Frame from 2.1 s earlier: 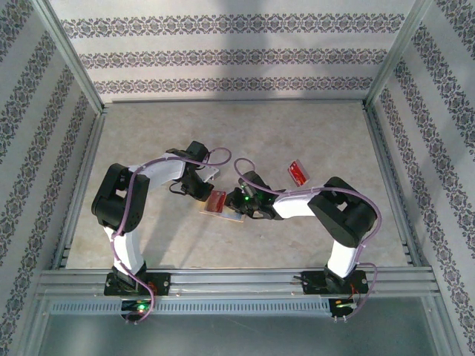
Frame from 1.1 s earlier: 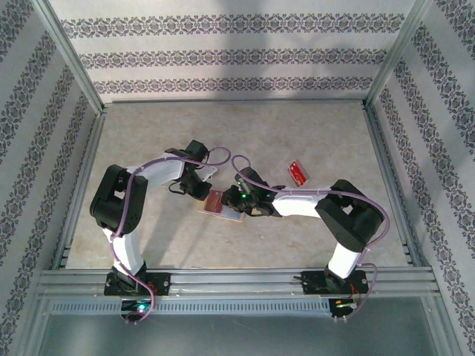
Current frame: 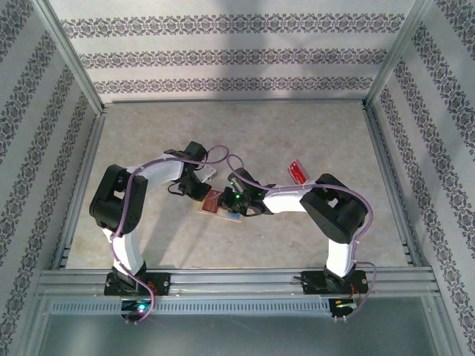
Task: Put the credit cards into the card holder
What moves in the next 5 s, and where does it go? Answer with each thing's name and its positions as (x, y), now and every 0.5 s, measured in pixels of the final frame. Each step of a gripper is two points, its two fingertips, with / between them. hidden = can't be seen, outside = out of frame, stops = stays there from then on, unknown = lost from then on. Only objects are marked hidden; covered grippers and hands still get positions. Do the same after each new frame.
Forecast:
robot's left gripper: (202, 199)/(202, 199) (205, 199)/(205, 199) (206, 198)/(207, 198) (225, 203)/(229, 207) (223, 206)/(227, 211) stops
robot's right gripper: (218, 204)/(220, 205) (218, 202)/(220, 203) (222, 203)/(226, 205) (241, 206)/(246, 209) (244, 207)/(249, 210) (242, 208)/(247, 211) (234, 205)/(237, 208) (232, 204)/(236, 207) (232, 204)/(235, 207) (231, 206)/(233, 208) (230, 210)/(230, 210)

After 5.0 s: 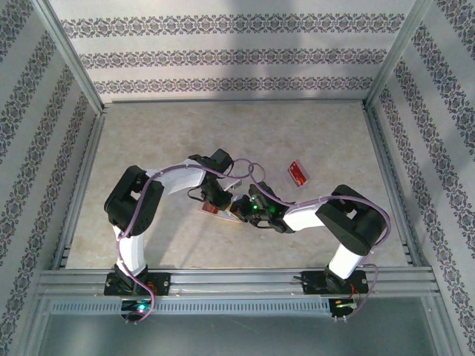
robot's left gripper: (223, 207)/(225, 209) (214, 189)/(220, 192) (194, 182)/(202, 184) (194, 182)/(203, 184) (206, 188)/(210, 190) (208, 200)/(210, 201) (206, 197)/(209, 198) (209, 193)/(212, 195) (209, 198)/(212, 200) (207, 194)/(211, 197) (221, 175)/(228, 183)
robot's right gripper: (230, 210)/(230, 210) (225, 206)/(225, 206) (208, 202)/(211, 203) (202, 199)/(205, 201) (217, 196)/(218, 197) (218, 201)/(218, 201) (216, 203)/(216, 203) (215, 205)/(216, 206) (225, 212)/(226, 212) (229, 209)/(233, 211) (258, 170)/(270, 171)

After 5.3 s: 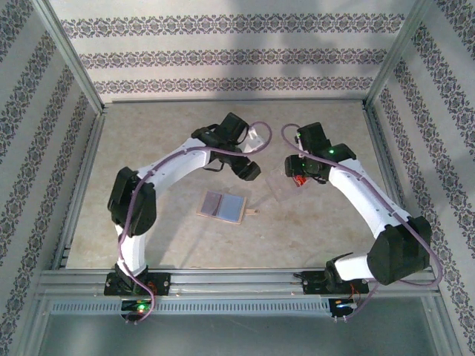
red credit card: (298, 174) (298, 174) (298, 174) (298, 174) (298, 174) (298, 174) (298, 174) (298, 174) (298, 174) (298, 173) (287, 169)
robot's left gripper: (245, 161)/(256, 174) (264, 165)/(276, 180) (266, 171)/(277, 186) (266, 172)/(277, 186) (266, 172)/(277, 186) (266, 172)/(277, 186) (266, 172)/(277, 186) (266, 172)/(277, 187) (266, 172)/(277, 187) (265, 171)/(277, 186) (263, 161)/(275, 179)
robot's right gripper: (291, 168)/(307, 168) (298, 170)/(316, 167) (299, 174)/(317, 170) (299, 174)/(316, 171) (302, 173)/(318, 170) (302, 176)/(318, 173) (304, 175)/(316, 172) (305, 175)/(309, 174) (305, 175)/(305, 175) (303, 173)/(303, 173) (302, 169)/(302, 169)

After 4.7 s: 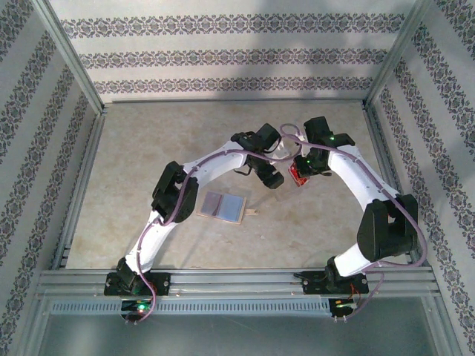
red credit card: (298, 173) (280, 167) (262, 162) (246, 157) (241, 158) (241, 160) (241, 161) (241, 166) (235, 186) (229, 206) (228, 207)
robot's left gripper: (265, 167)/(277, 183) (256, 158)/(269, 176) (229, 158)/(242, 171) (235, 161)/(240, 164) (239, 158)/(239, 158) (239, 161)/(239, 161) (239, 161)/(239, 161) (238, 163)/(239, 164) (213, 174)/(214, 174) (204, 197)/(204, 197) (203, 201)/(203, 201)
robot's right gripper: (303, 171)/(303, 171) (298, 163)/(298, 163) (266, 165)/(266, 165) (251, 165)/(251, 165) (248, 166)/(248, 166) (249, 164)/(252, 166) (247, 163)/(248, 165) (248, 165)/(248, 166) (245, 186)/(245, 186) (233, 208)/(233, 208) (231, 210)/(232, 210)

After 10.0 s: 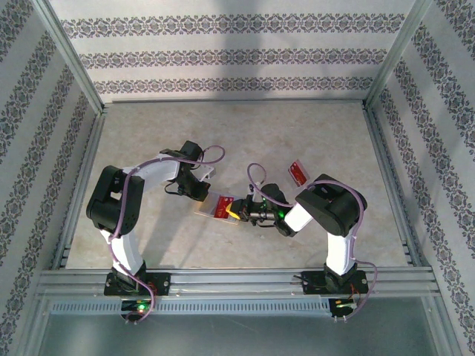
red credit card: (223, 207) (224, 207) (224, 209) (219, 213) (220, 217) (220, 217) (220, 217) (220, 213) (220, 207) stops
robot's right gripper: (227, 209)/(227, 209) (228, 209)/(228, 209) (228, 211)/(228, 211) (223, 215)/(223, 215) (224, 219)/(224, 219) (223, 219)/(223, 219) (223, 219)/(223, 219) (225, 214)/(225, 214) (224, 208)/(224, 208) stops

